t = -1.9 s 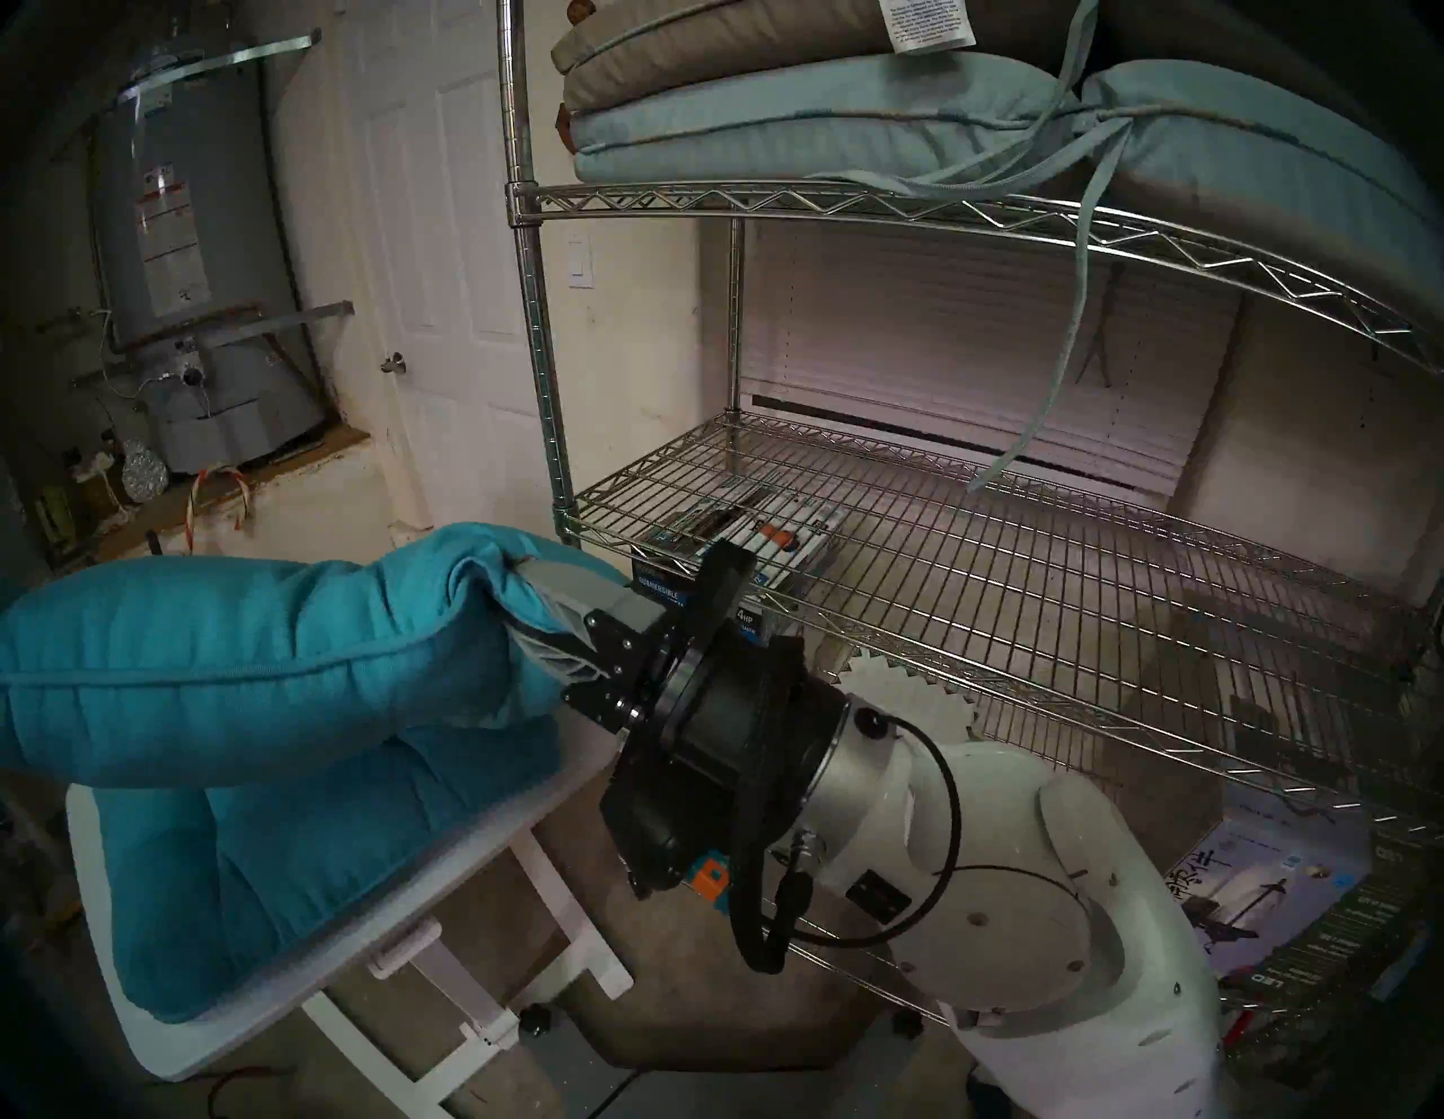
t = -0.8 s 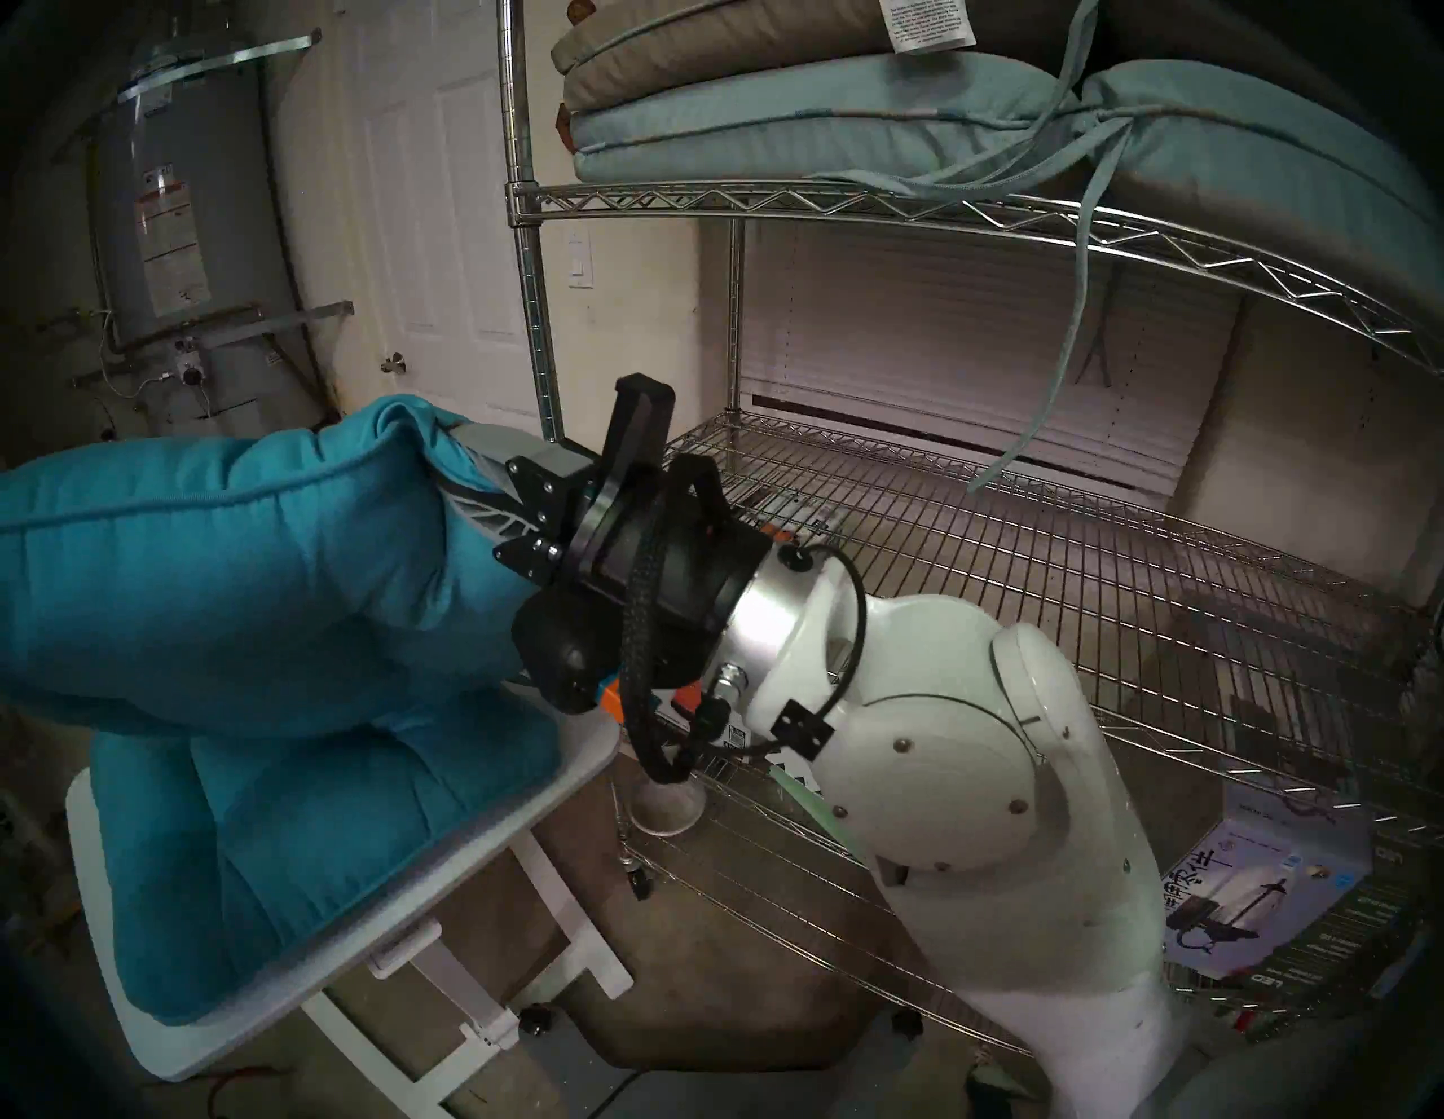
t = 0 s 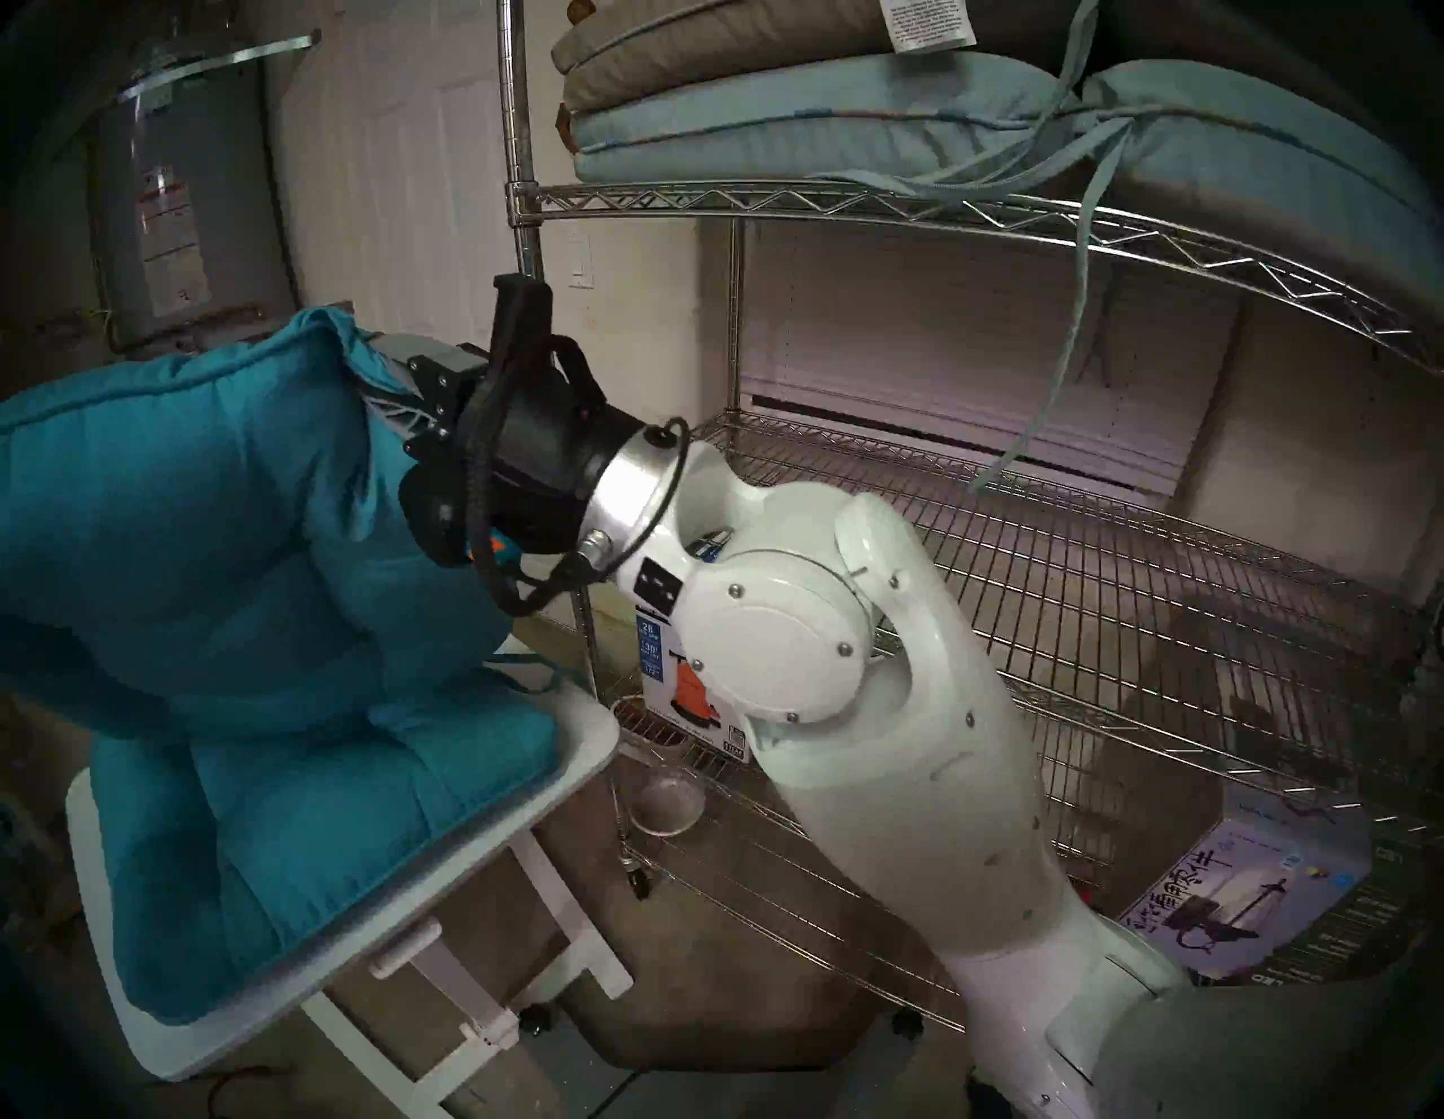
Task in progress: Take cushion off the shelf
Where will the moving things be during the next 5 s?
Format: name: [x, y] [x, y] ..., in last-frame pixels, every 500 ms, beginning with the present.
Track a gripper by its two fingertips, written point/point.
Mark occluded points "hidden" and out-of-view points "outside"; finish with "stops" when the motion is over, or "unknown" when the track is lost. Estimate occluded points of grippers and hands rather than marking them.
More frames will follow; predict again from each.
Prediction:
teal tufted cushion: [223, 548] [214, 522] [202, 508] [188, 497] [174, 491] [161, 482] [152, 473] [150, 471] stops
robot's right gripper: [358, 345]/[358, 359] [318, 296]/[318, 308] [300, 273]/[300, 283] [269, 277]/[269, 286] [230, 280]/[231, 287] [229, 272]/[229, 279] [220, 258]/[220, 265] [228, 246]/[229, 252] [249, 257]/[250, 263] [243, 259]/[244, 265] [243, 238]/[245, 244]

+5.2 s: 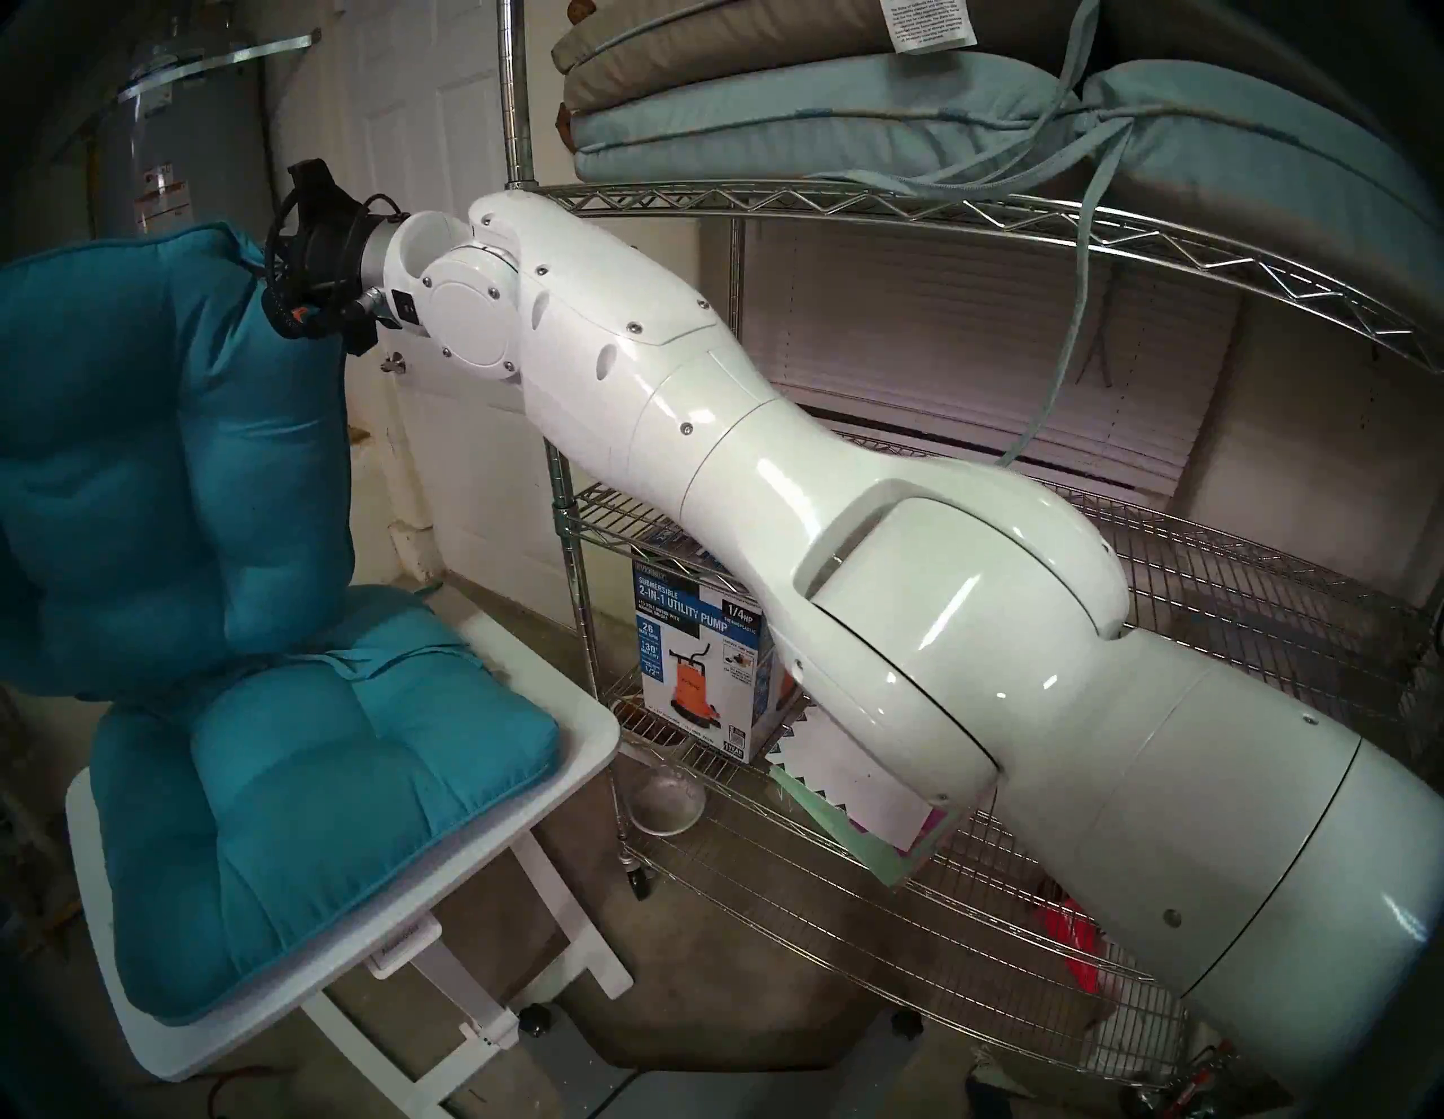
teal tufted cushion: [144, 462] [160, 483] [180, 501] [201, 519] [226, 541] [258, 596] [290, 650] [323, 704] [362, 717] [395, 727] [409, 732]
robot's left gripper: outside outside outside outside outside outside outside outside outside [144, 838]/[146, 842] [145, 844]/[147, 848]
robot's right gripper: [245, 245]/[247, 250] [265, 261]/[266, 267] [312, 285]/[312, 290] [379, 325]/[379, 330] [434, 385]/[433, 389] [490, 470]/[488, 474] [545, 593]/[543, 596] [585, 725]/[584, 729] [620, 798]/[619, 802] [675, 803]/[673, 807] [689, 808]/[687, 811]

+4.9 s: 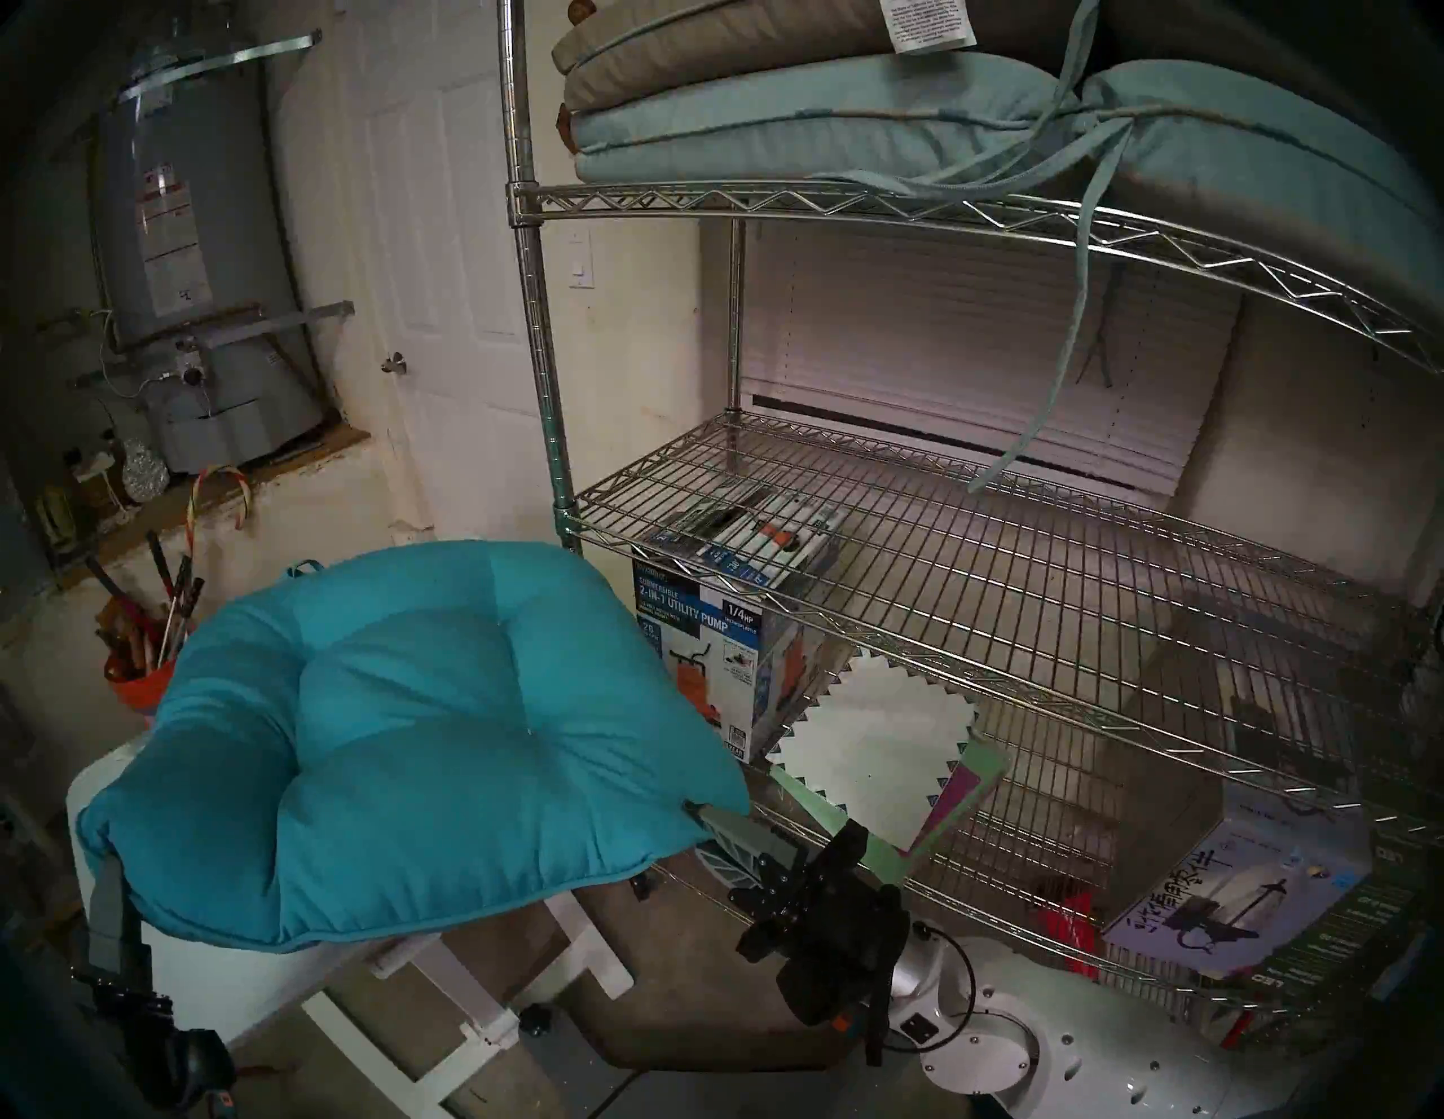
teal tufted cushion: [413, 733] [394, 726] [372, 711] [365, 697] [362, 689] [359, 681] stops
robot's left gripper: [147, 846]/[149, 850] outside outside outside [117, 762]/[118, 766] [116, 753]/[117, 758] [115, 750]/[117, 754] [120, 763]/[122, 768] [118, 756]/[135, 795] [119, 760]/[137, 802] [120, 770]/[143, 822]
robot's right gripper: [693, 808]/[691, 811] [657, 817]/[656, 820] [612, 794]/[611, 797] [589, 775]/[588, 777] [571, 766]/[570, 768] [538, 752]/[537, 754] [516, 743]/[515, 745] [517, 740]/[516, 742] [520, 740]/[518, 745] [530, 717]/[513, 777] [531, 720]/[515, 779]

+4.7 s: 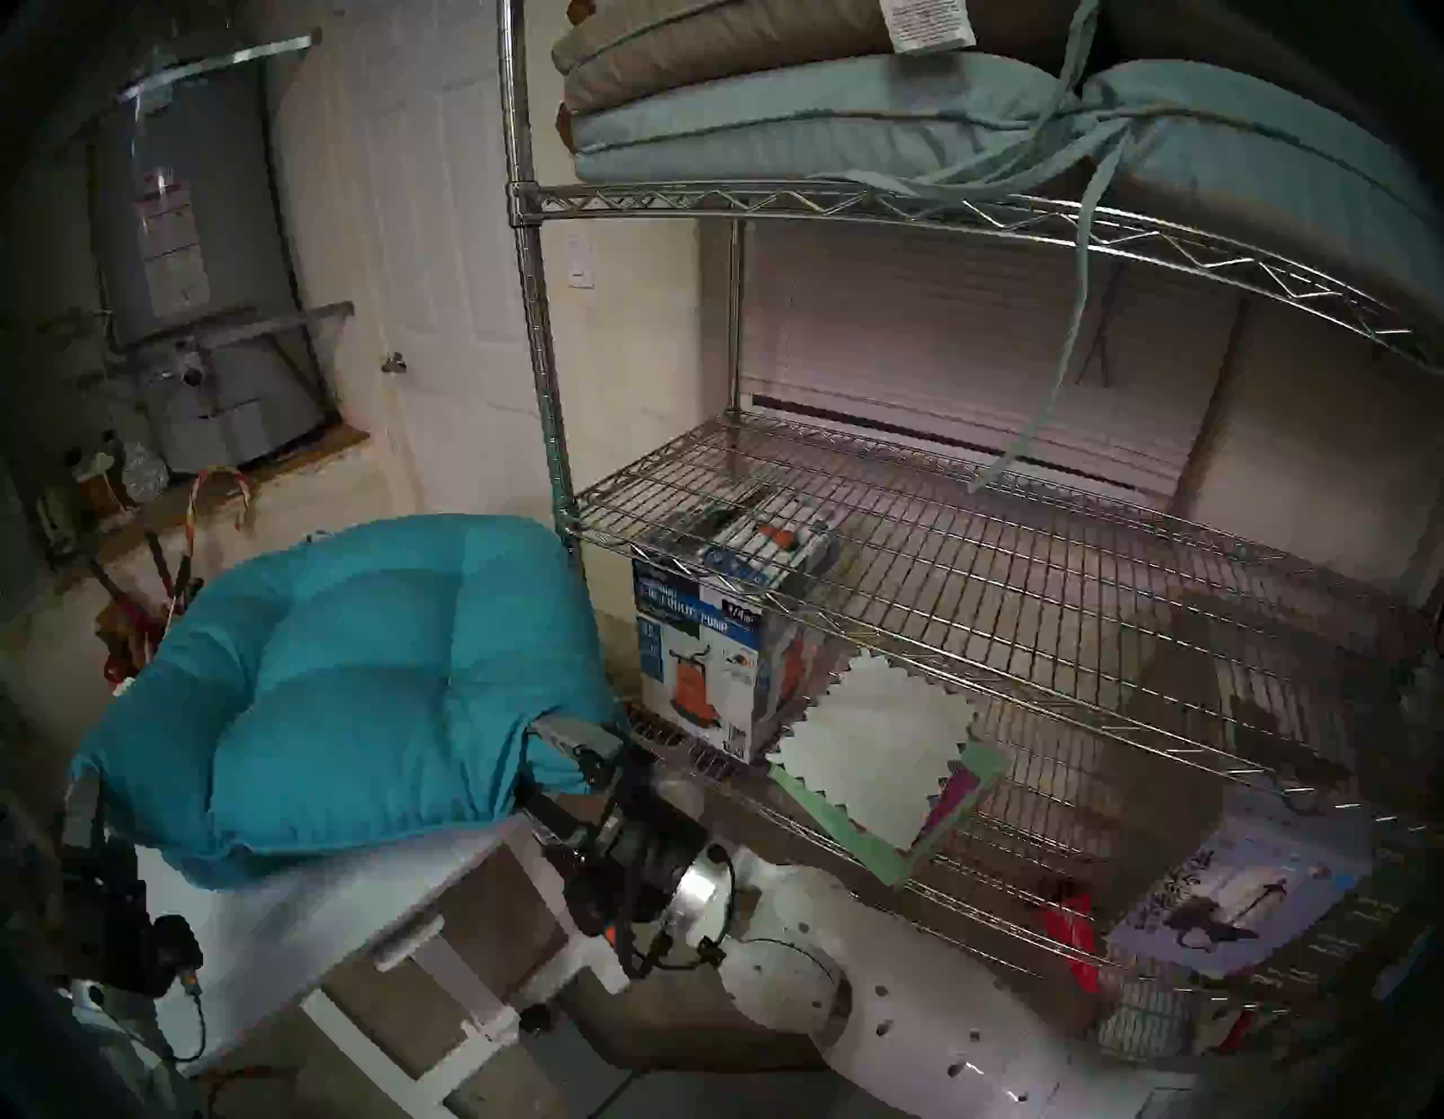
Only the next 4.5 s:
robot's left gripper: [119, 763]/[139, 806] [119, 774]/[142, 831] [123, 787]/[148, 847] [133, 798]/[163, 858] [158, 818]/[192, 878] [162, 837]/[200, 894] [158, 836]/[199, 892] [174, 838]/[213, 890] [194, 837]/[233, 887] [212, 832]/[252, 878]
robot's right gripper: [530, 719]/[514, 778] [531, 720]/[516, 779] [531, 721]/[515, 780] [532, 721]/[517, 781] [535, 723]/[519, 782] [546, 723]/[530, 782] [579, 736]/[561, 797] [646, 742]/[621, 805] [709, 758]/[678, 821] [764, 740]/[725, 803]

